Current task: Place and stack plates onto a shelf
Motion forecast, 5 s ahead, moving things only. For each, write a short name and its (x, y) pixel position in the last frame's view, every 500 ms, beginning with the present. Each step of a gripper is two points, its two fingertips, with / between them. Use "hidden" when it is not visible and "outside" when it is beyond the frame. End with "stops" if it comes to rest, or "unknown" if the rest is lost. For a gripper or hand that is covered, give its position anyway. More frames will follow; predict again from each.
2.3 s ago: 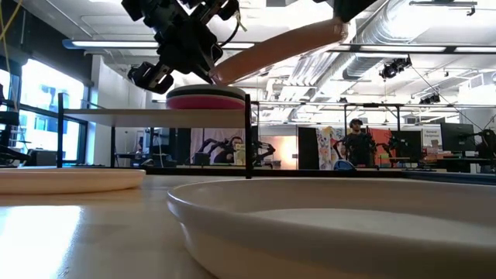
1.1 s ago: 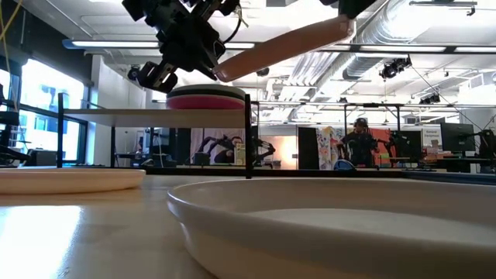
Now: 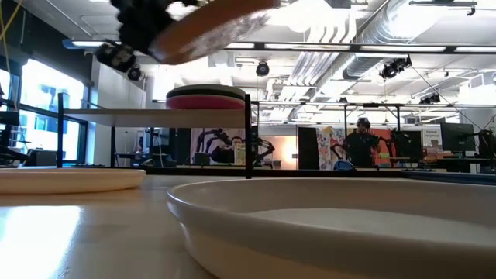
orange plate: (213, 27) (185, 22) (170, 26) (164, 35) (152, 49) (132, 64) (123, 71) (129, 85) (133, 94) (128, 102) (126, 105)
robot's left gripper: (163, 62)/(163, 62) (130, 46)/(130, 46) (124, 48)/(124, 48) (118, 53)/(118, 53) (115, 60)/(115, 60) (88, 65)/(88, 65) (84, 72)/(84, 72) (89, 86)/(89, 86) (99, 92)/(100, 92) (98, 92)/(102, 92) (100, 91)/(107, 91)
robot's right gripper: outside outside outside (269, 7)/(272, 11) (277, 26)/(280, 26) (287, 43)/(289, 43) (294, 53)/(296, 52) (295, 54)/(297, 54) stops

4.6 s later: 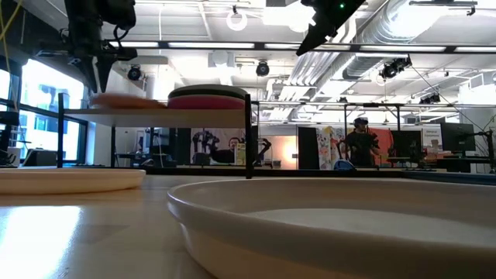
robot's left gripper: (97, 92)/(103, 92) (100, 90)/(107, 89) (105, 77)/(111, 75) (117, 64)/(122, 61) (113, 51)/(116, 46) (121, 45)/(124, 38) (128, 64)/(132, 58) (130, 62)/(134, 55) (127, 56)/(131, 48) stops
robot's right gripper: (296, 55)/(298, 55) (299, 58)/(300, 57) (309, 63)/(311, 66) (354, 57)/(352, 65) (424, 53)/(411, 66) outside/(479, 103) outside outside outside outside outside

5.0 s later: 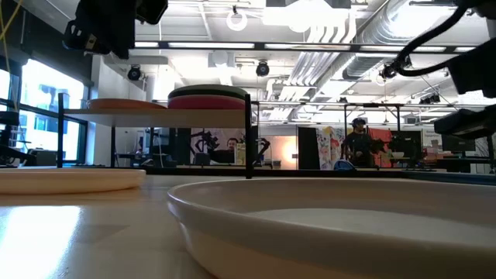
pale green plate: hidden hidden (493, 130) (464, 112) (434, 94) (343, 75) (317, 76) (311, 76) (306, 71) (298, 66) (268, 65)
robot's left gripper: (127, 58)/(131, 51) (113, 81)/(117, 74) (115, 76)/(119, 69) (132, 84)/(135, 75) (197, 68)/(204, 53) (218, 70)/(227, 55) (239, 79)/(248, 65) (255, 83)/(263, 70) (256, 81)/(257, 79) (255, 83)/(256, 82) (227, 101)/(228, 101)
robot's right gripper: outside outside outside outside (428, 84)/(428, 84) (345, 68)/(345, 68) (334, 72)/(334, 72) (329, 71)/(329, 71) (326, 70)/(326, 70) (323, 66)/(325, 68) (321, 61)/(325, 68)

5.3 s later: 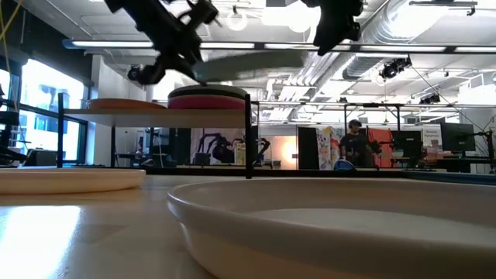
pale green plate: (250, 65) (210, 69) (171, 72) (144, 78) (137, 86) (129, 94) stops
robot's left gripper: (208, 84)/(209, 84) (179, 47)/(179, 46) (136, 60)/(137, 59) (101, 78)/(102, 77) (91, 82)/(92, 82) (96, 91)/(97, 91) (96, 93)/(103, 92) (99, 88)/(109, 86) (93, 90)/(103, 88) (96, 95)/(105, 93) (103, 93)/(112, 90)

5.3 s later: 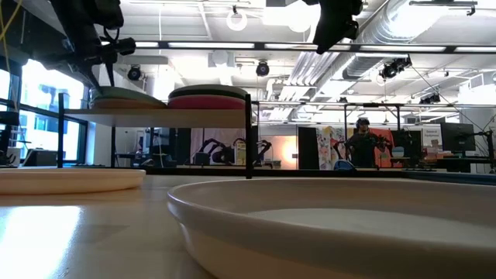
robot's left gripper: (104, 93)/(113, 90) (106, 91)/(116, 88) (111, 87)/(121, 83) (107, 90)/(117, 87) (113, 70)/(123, 64) (111, 64)/(119, 57) (100, 56)/(106, 47) (113, 47)/(119, 36) (105, 59)/(110, 47) (131, 76)/(136, 61) (144, 103)/(151, 90)
robot's right gripper: (315, 46)/(318, 53) (315, 46)/(318, 53) (315, 46)/(318, 53) (319, 45)/(322, 53) (342, 63)/(342, 72) (347, 70)/(351, 82) (359, 75)/(365, 90) (378, 129)/(383, 141) (393, 160)/(396, 168) (400, 182)/(403, 186) (410, 197)/(413, 199)

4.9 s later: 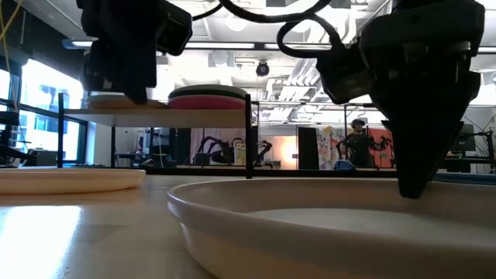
cream plate: (360, 229) (373, 229) (386, 211) (349, 142) (304, 110) (285, 95) (256, 63) (255, 61) (259, 63) (241, 100) (220, 84)
robot's left gripper: (144, 101)/(150, 88) (147, 104)/(153, 90) (148, 104)/(153, 90) (186, 91)/(193, 77) (195, 95)/(202, 82) (196, 95)/(204, 82) (197, 95)/(204, 82) (201, 90)/(204, 83) (203, 89)/(204, 87) (192, 107)/(193, 106) (183, 91)/(184, 90)
robot's right gripper: (409, 197)/(412, 199) (415, 203)/(415, 204) (410, 172)/(410, 172) (359, 110)/(359, 110) (325, 95)/(325, 95) (317, 90)/(317, 90) (301, 79)/(301, 79) (301, 74)/(301, 74) (300, 72)/(302, 74) (296, 53)/(305, 65) (310, 56)/(315, 64)

